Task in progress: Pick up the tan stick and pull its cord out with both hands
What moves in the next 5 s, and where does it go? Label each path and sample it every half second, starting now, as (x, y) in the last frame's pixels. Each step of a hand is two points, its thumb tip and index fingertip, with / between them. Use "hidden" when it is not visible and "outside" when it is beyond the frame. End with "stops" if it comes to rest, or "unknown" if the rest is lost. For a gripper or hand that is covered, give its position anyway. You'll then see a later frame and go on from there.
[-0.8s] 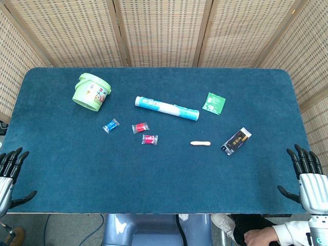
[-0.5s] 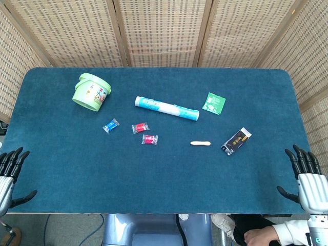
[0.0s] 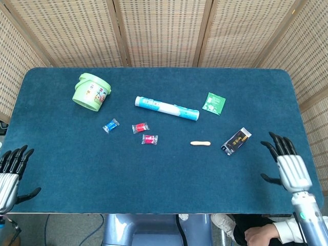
tan stick: (200, 143) (200, 143) (200, 143) (200, 143) (200, 143) (202, 144) (201, 144) (184, 141) (160, 142) (147, 147) (147, 147)
left robot hand: (40, 188)/(33, 149) (42, 183)/(35, 145) (44, 182)/(38, 144) (43, 182)/(37, 144) (43, 181)/(36, 143) (43, 181)/(36, 144) (42, 180)/(35, 143) (46, 172)/(44, 135) (67, 161)/(74, 131) (98, 154)/(109, 135) (127, 153)/(135, 140)
right robot hand: (261, 174)/(261, 142) (228, 147)/(227, 131) (213, 149)/(211, 137) (203, 147)/(202, 139) (201, 146)/(199, 140) (202, 146)/(201, 141) (201, 146)/(201, 141) (185, 143)/(185, 138) (161, 145)/(161, 139) (147, 149)/(147, 143) (148, 150)/(148, 145)
human hand: (245, 233)/(248, 244) (245, 233)/(248, 244) (245, 234)/(248, 245) (245, 233)/(248, 245) (245, 233)/(248, 244) (245, 234)/(248, 245) (244, 235)/(247, 245) (244, 235)/(246, 245) (247, 233)/(248, 244) (256, 242)/(259, 245) outside

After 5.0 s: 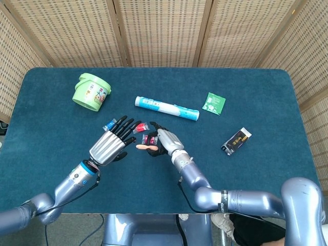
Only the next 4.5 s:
tan stick: (147, 147) (148, 148) (149, 148) (149, 148) (150, 148) (151, 147) (150, 145) (147, 139) (134, 128) (71, 108)
left robot hand: (127, 153)/(135, 140) (137, 149)/(143, 140) (143, 151)/(147, 145) (145, 151)/(148, 146) (145, 150)/(148, 146) (146, 150)/(149, 145) (145, 147)/(147, 143) (134, 139)/(135, 135) (101, 122)/(102, 117) (50, 106)/(51, 101)
right robot hand: (148, 150)/(148, 145) (149, 150)/(149, 145) (149, 150)/(149, 145) (150, 150)/(150, 145) (150, 150)/(151, 145) (152, 149)/(152, 144) (156, 146)/(156, 142) (166, 143)/(166, 139) (180, 141)/(179, 137) (198, 138)/(198, 134)
human hand: outside (253, 235)/(255, 245) (252, 236)/(254, 245) (263, 242)/(266, 245) (256, 238)/(259, 245) (251, 232)/(253, 243) (251, 231)/(254, 241) (248, 231)/(252, 242) (250, 229)/(254, 241) (251, 228)/(254, 240)

